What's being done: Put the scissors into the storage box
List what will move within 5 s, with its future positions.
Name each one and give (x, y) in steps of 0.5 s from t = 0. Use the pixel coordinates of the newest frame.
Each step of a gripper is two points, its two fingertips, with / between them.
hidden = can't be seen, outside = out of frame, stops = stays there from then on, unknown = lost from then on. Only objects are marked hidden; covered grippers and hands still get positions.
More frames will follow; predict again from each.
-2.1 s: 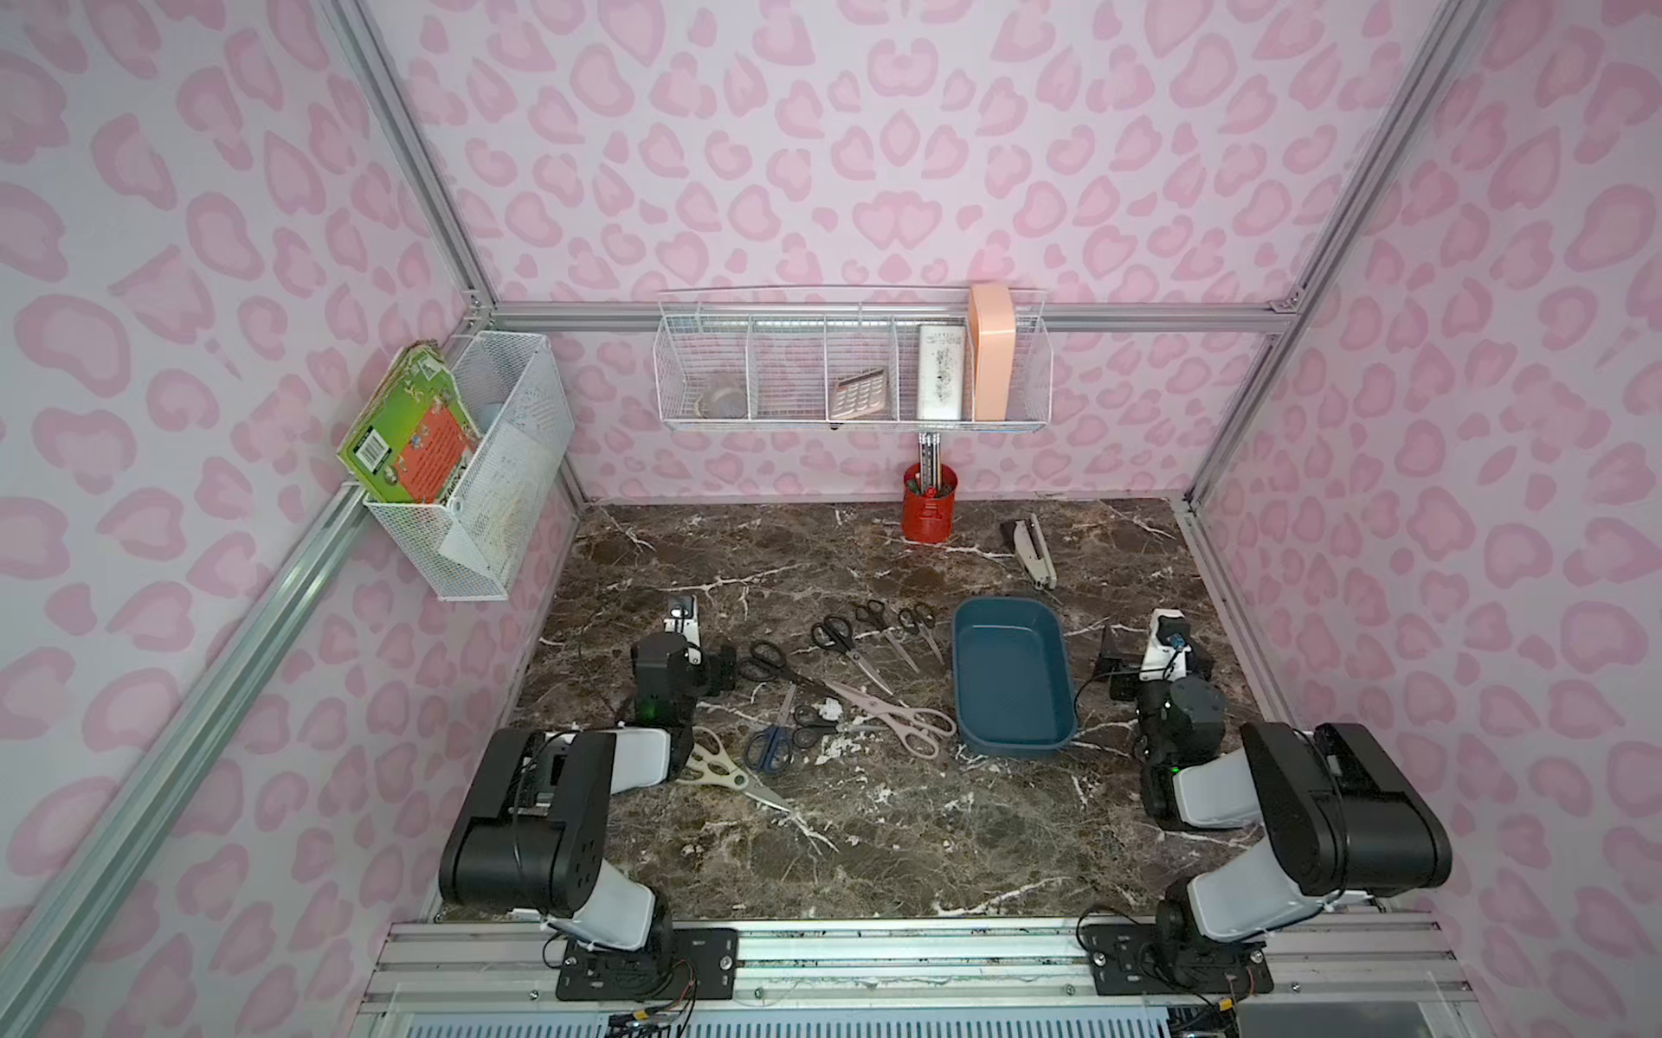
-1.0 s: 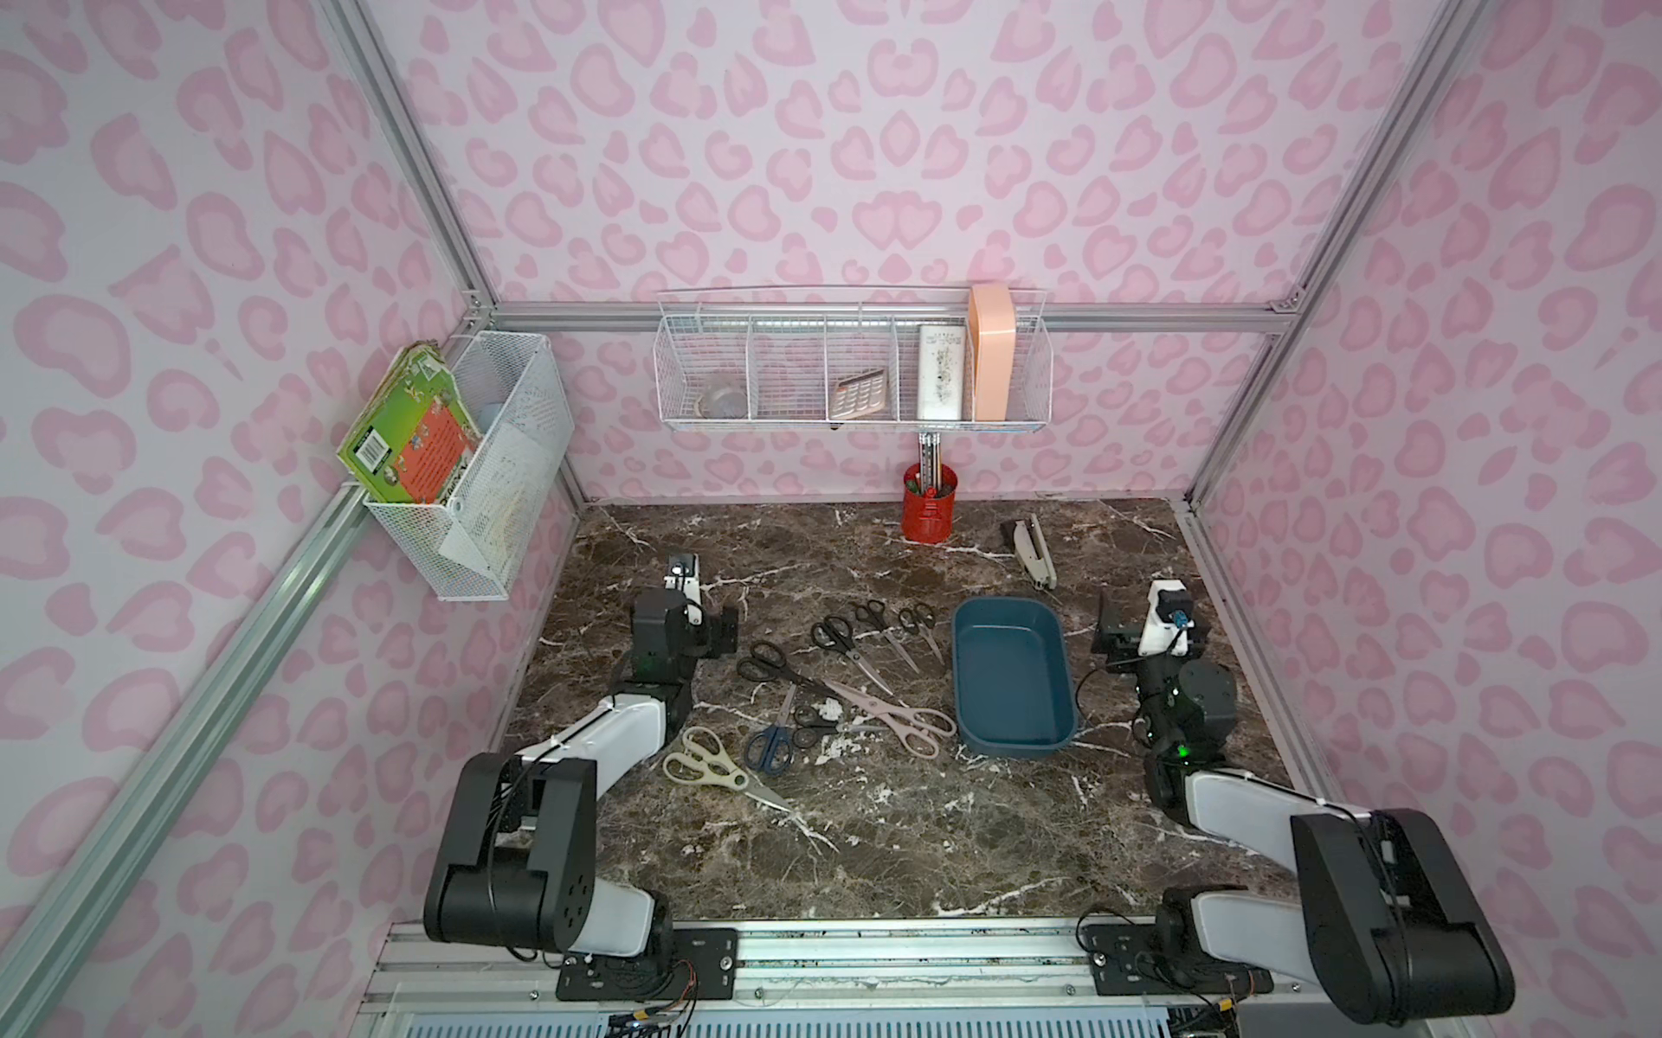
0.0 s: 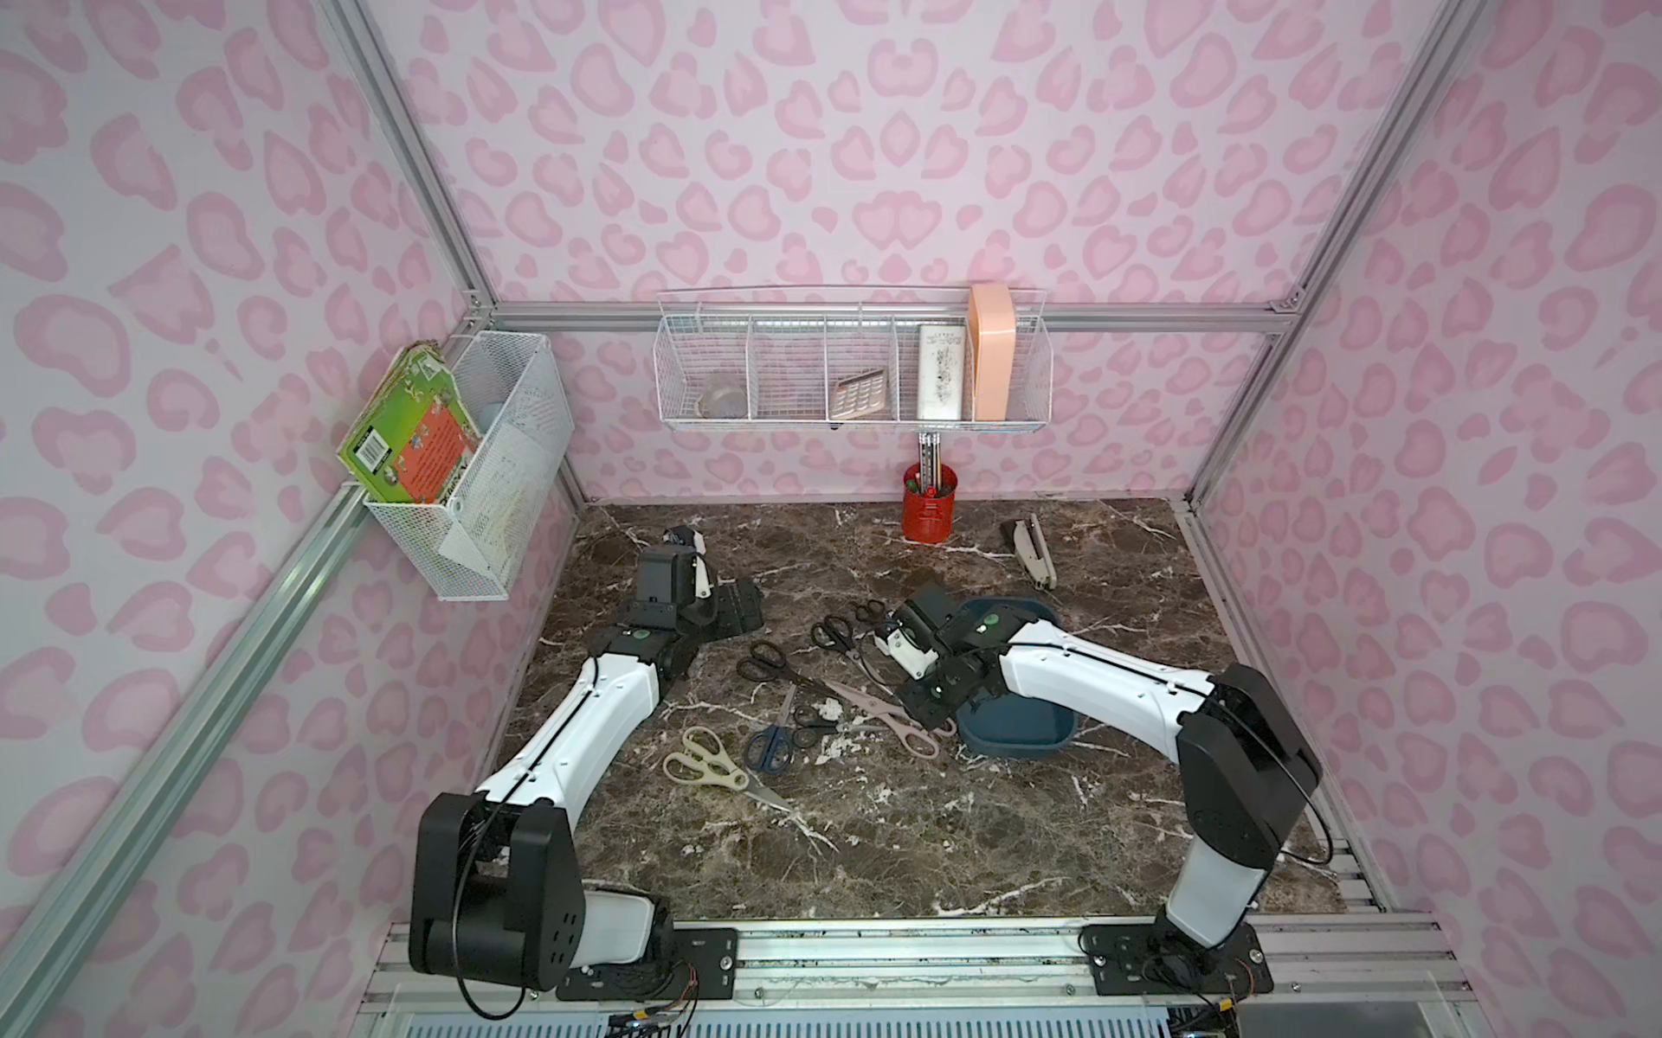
pink scissors: (898, 719) (898, 719) (898, 719) (898, 719) (898, 719) (894, 717) (932, 699) (987, 679) (1017, 670) (1010, 679) (1012, 687)
right gripper: (917, 721)/(943, 708) (901, 749)/(926, 738) (901, 752)/(925, 739) (898, 764)/(921, 749) (898, 770)/(918, 755) (896, 765)/(912, 752) (933, 749)/(948, 738) (986, 733)/(1002, 724) (1014, 723)/(1030, 716) (1004, 722)/(1026, 717) (985, 701)/(1017, 696)

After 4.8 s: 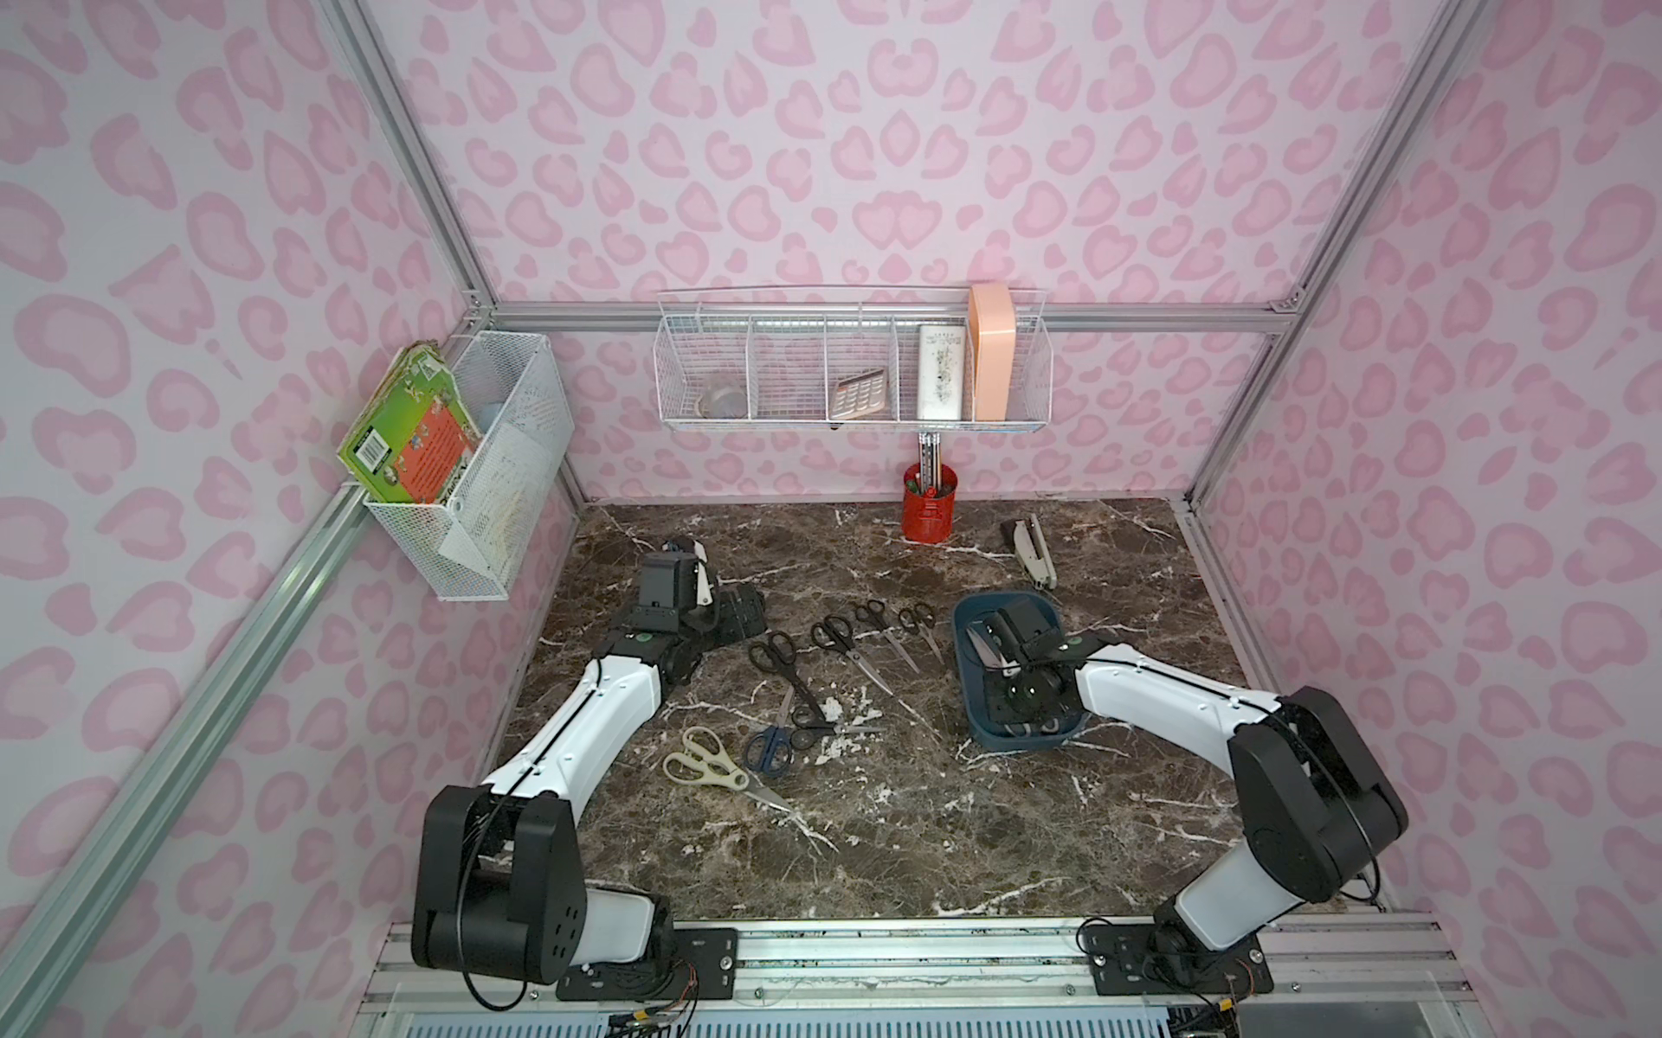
small black-handled scissors: (919, 625) (919, 625) (919, 625) (919, 625) (919, 625) (919, 625) (919, 625) (916, 625) (916, 625) (918, 604) (959, 612)
right gripper: (1000, 724)/(1034, 719) (963, 667)/(991, 662) (915, 630)/(939, 624) (904, 624)/(927, 620) (905, 623)/(927, 620) (909, 623)/(929, 619) (911, 623)/(928, 618) (910, 620)/(923, 616) (910, 618)/(921, 615) (913, 596)/(924, 593) (952, 607)/(962, 604)

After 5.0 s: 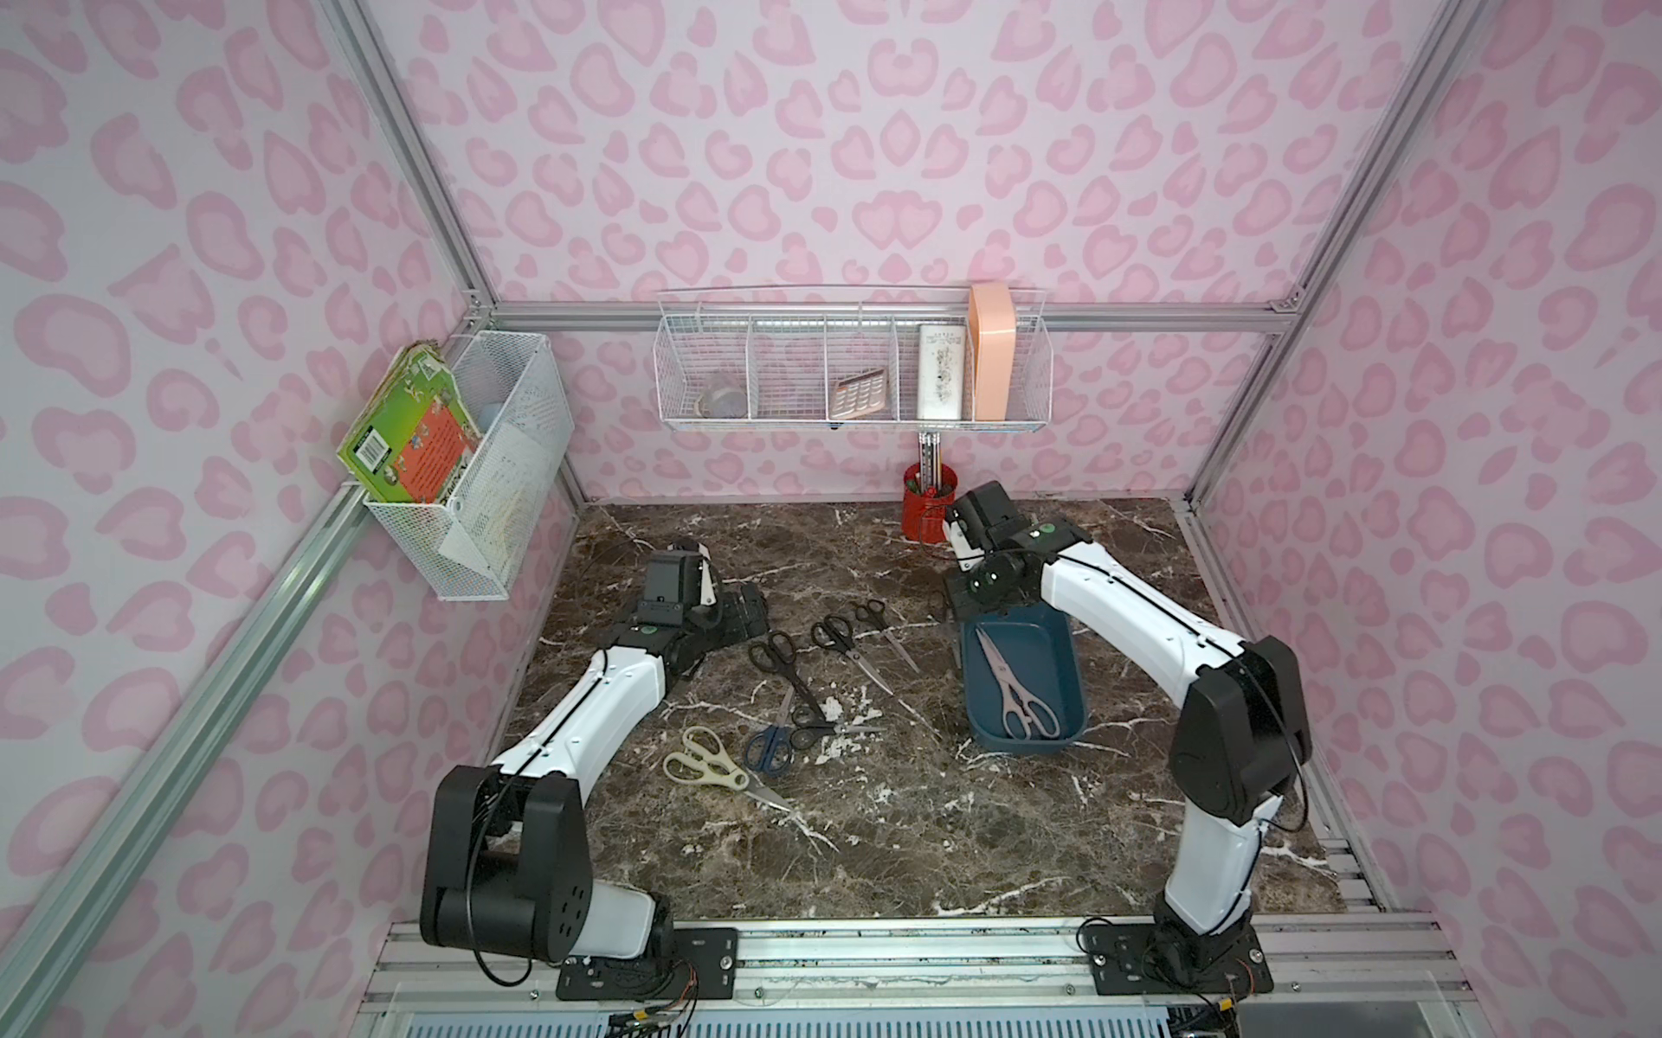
small black-handled scissors: (963, 615) (989, 660) (993, 678) stops
right gripper: (956, 610)/(966, 607) (992, 662)/(1003, 659) (994, 672)/(1014, 674) (998, 649)/(1022, 650) (922, 612)/(943, 610) (879, 611)/(900, 607) (870, 617)/(889, 611) (870, 618)/(886, 612) (868, 616)/(881, 611) (872, 607)/(882, 603) (882, 584)/(892, 582)

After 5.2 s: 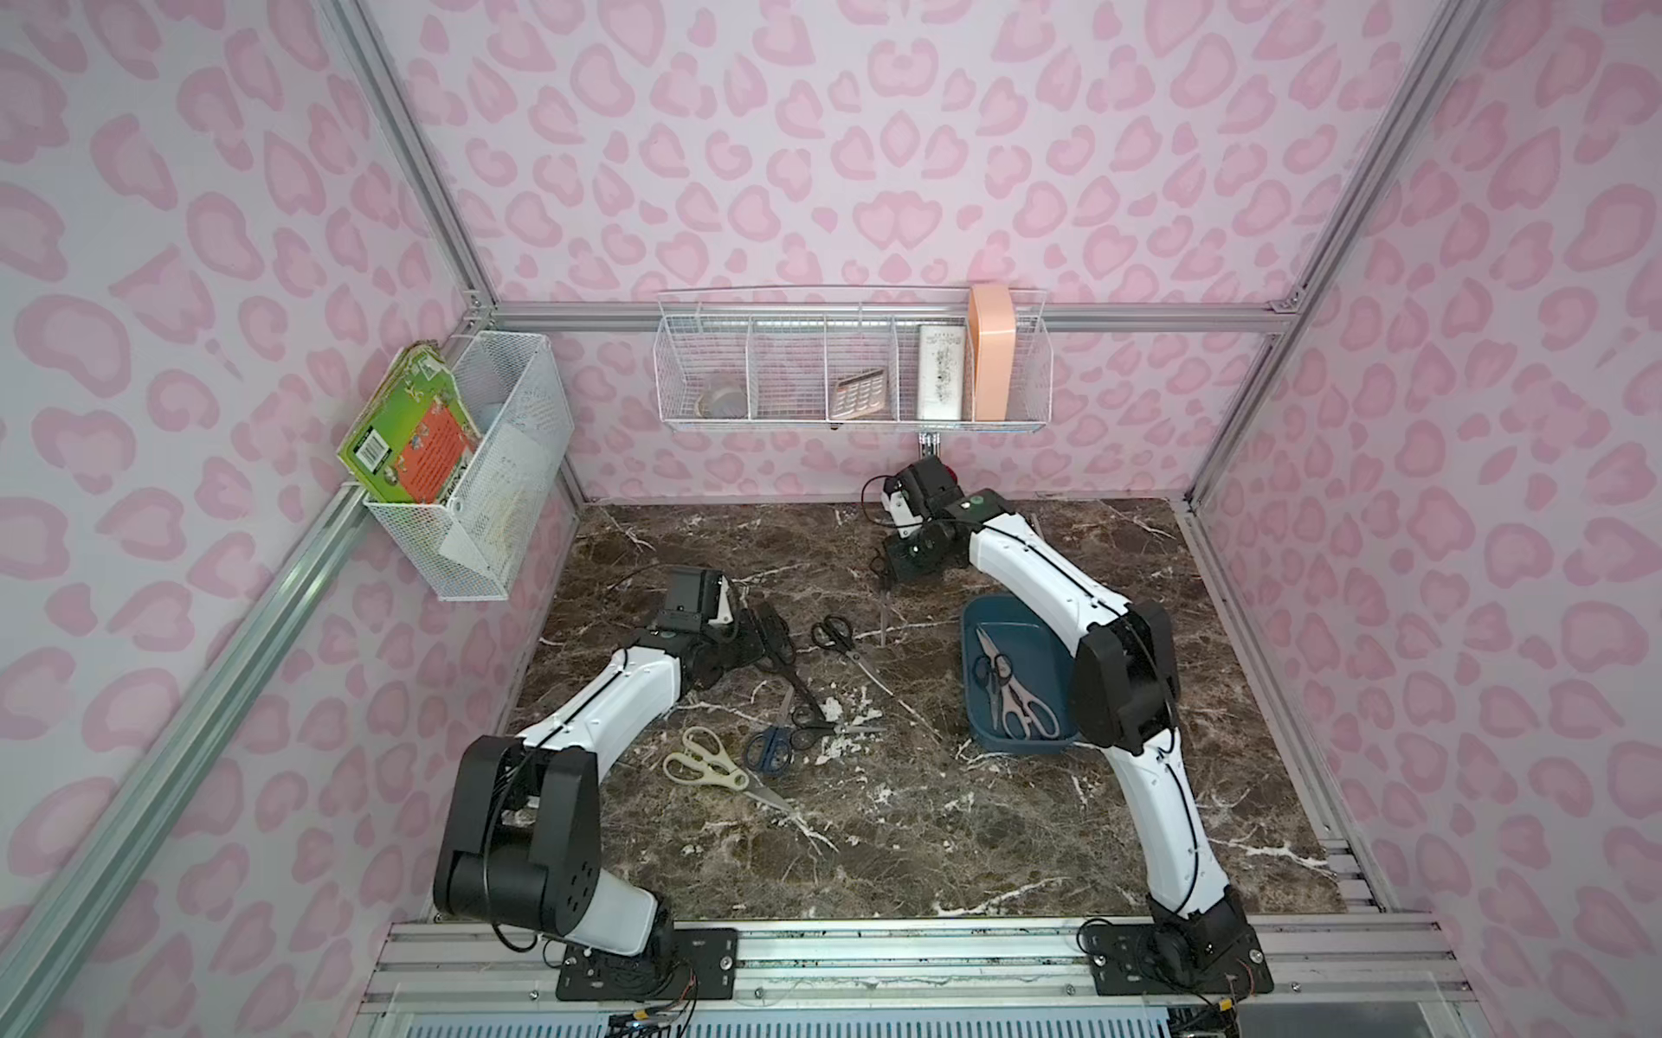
small black-handled scissors: (888, 584) (962, 627) (1025, 671) (1034, 679) (1028, 677) (1028, 677) (1028, 677) (1028, 677) hidden hidden hidden
black-handled scissors with long silver blades: (847, 649) (847, 649) (847, 649) (847, 649) (847, 649) (847, 649) (847, 649) (847, 649) (847, 649) (852, 651) (874, 669)
right gripper: (886, 576)/(896, 573) (966, 613)/(976, 612) (1027, 661)/(1038, 661) (1032, 668)/(1047, 669) (1030, 654)/(1053, 657) (1003, 631)/(1026, 632) (879, 624)/(900, 620) (829, 641)/(850, 633) (824, 641)/(843, 634) (829, 646)/(844, 638) (852, 663)/(865, 657)

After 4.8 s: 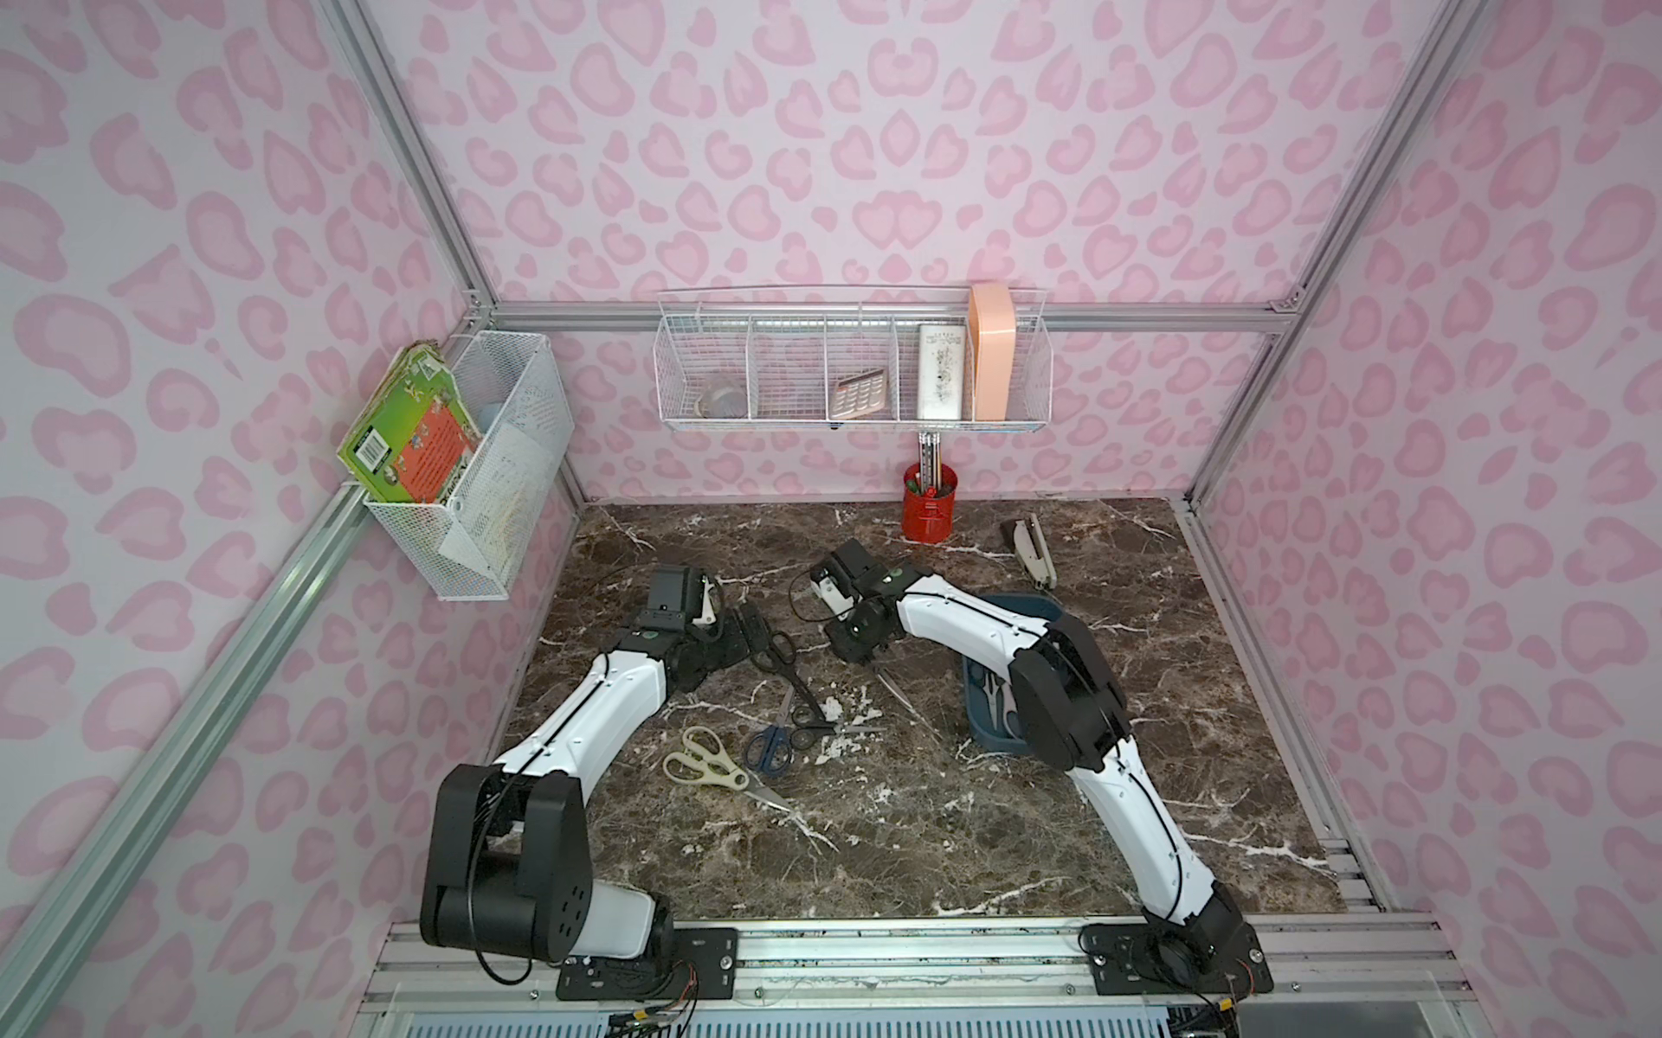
black-handled scissors with long silver blades: (867, 664) (888, 680) (904, 688) (923, 649) (1000, 639) (1028, 670) (1031, 683) stops
large all-black scissors: (784, 672) (784, 672) (784, 672) (784, 672) (784, 672) (784, 672) (784, 672) (784, 672) (790, 669) (807, 666) (824, 664)
left gripper: (751, 605)/(774, 644) (751, 605)/(774, 644) (751, 605)/(774, 644) (751, 605)/(774, 644) (751, 605)/(774, 644) (753, 607)/(774, 646) (754, 609)/(775, 647) (760, 618)/(778, 653) (793, 616)/(803, 649) (822, 609)/(835, 643) (839, 617)/(853, 648)
right gripper: (844, 657)/(857, 651) (867, 675)/(880, 670) (880, 682)/(893, 677) (902, 639)/(915, 634) (985, 629)/(998, 625) (1015, 659)/(1028, 657) (1001, 663)/(1025, 662) (944, 632)/(969, 627) stops

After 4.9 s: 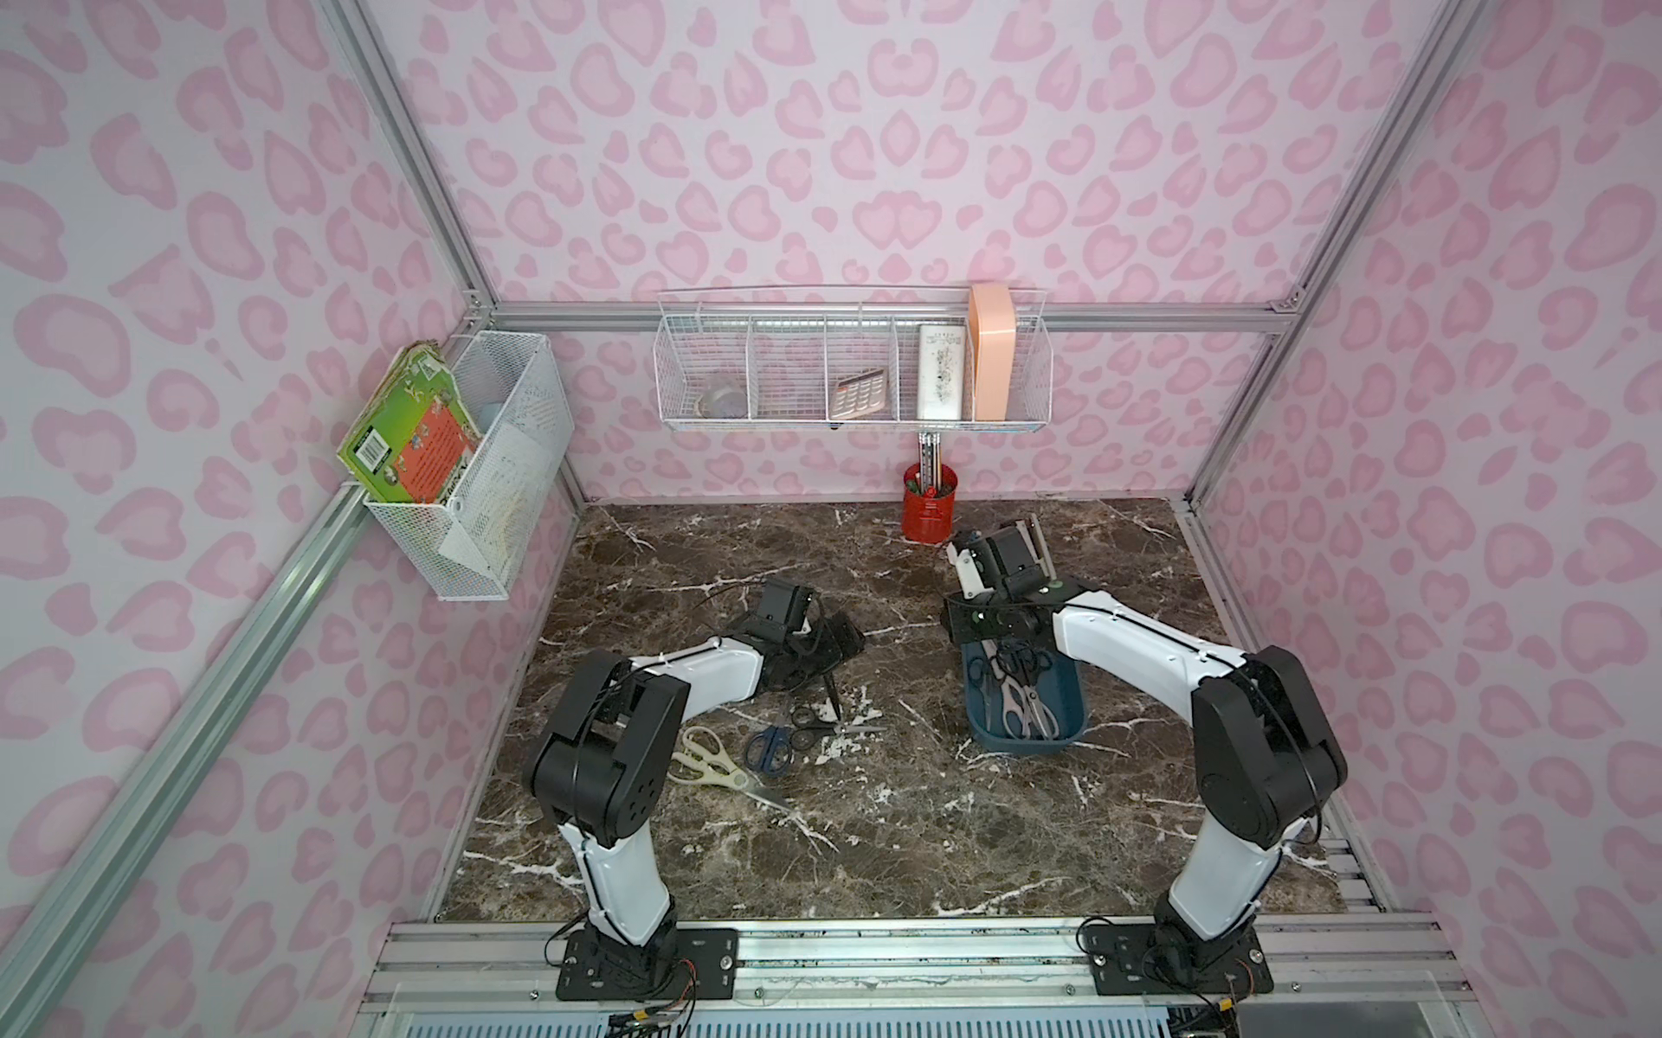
large all-black scissors: (823, 664) (827, 664) (831, 664) (834, 664) (835, 664) (849, 664) (890, 670) (886, 658) (883, 646) (959, 635) (1014, 650)
left gripper: (847, 618)/(860, 649) (809, 613)/(824, 646) (771, 608)/(789, 643) (740, 604)/(761, 641) stops
right gripper: (948, 641)/(974, 636) (899, 641)/(924, 635) (850, 641)/(874, 634) (810, 644)/(833, 636) (809, 654)/(830, 646) (826, 656)/(839, 648) (867, 662)/(880, 654) (865, 650)/(878, 642) (862, 638)/(875, 631) (942, 624)/(955, 619) (1000, 637)/(1013, 634)

